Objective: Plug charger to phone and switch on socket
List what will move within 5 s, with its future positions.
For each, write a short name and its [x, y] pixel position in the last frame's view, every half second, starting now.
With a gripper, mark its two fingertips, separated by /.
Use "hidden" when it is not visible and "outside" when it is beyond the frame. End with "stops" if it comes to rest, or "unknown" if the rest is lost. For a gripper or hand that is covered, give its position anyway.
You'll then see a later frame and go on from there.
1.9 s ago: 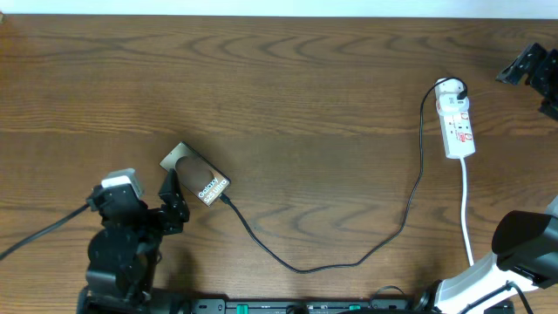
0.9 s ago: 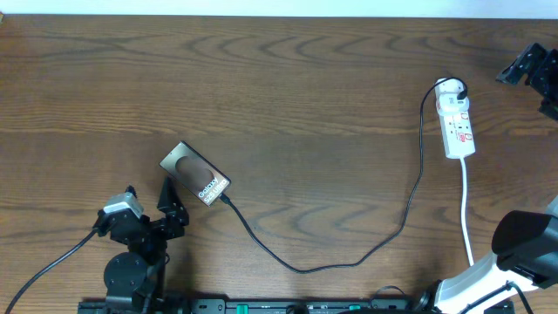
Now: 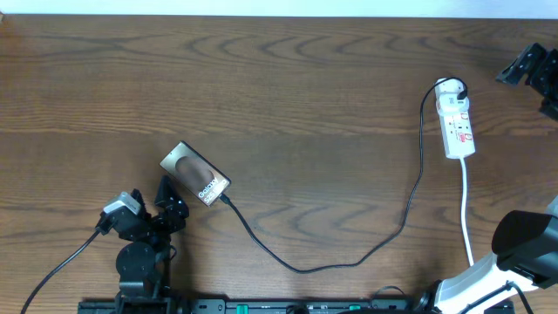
robot's left gripper: [139, 189]/[166, 177] [139, 189]/[165, 177] [152, 182]/[186, 180] stops
robot's right gripper: [502, 76]/[542, 107] [502, 76]/[542, 107] [502, 76]/[542, 107] [502, 76]/[542, 107] [502, 76]/[542, 107] [502, 76]/[542, 107] [502, 76]/[542, 107] [507, 75]/[549, 105] [449, 39]/[492, 55] [412, 70]/[458, 78] [418, 110]/[467, 116]

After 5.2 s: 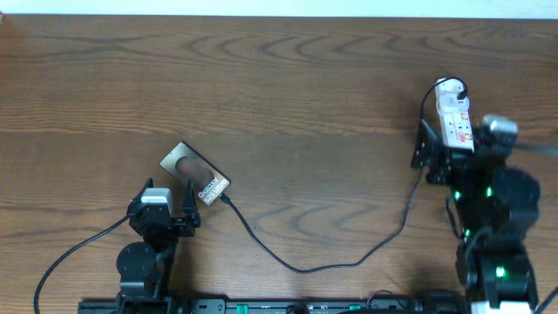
robot's right gripper: [422, 125]/[472, 130] [435, 160]/[487, 166] [420, 167]/[467, 171] [410, 175]/[455, 180] [409, 176]/[455, 179] stops

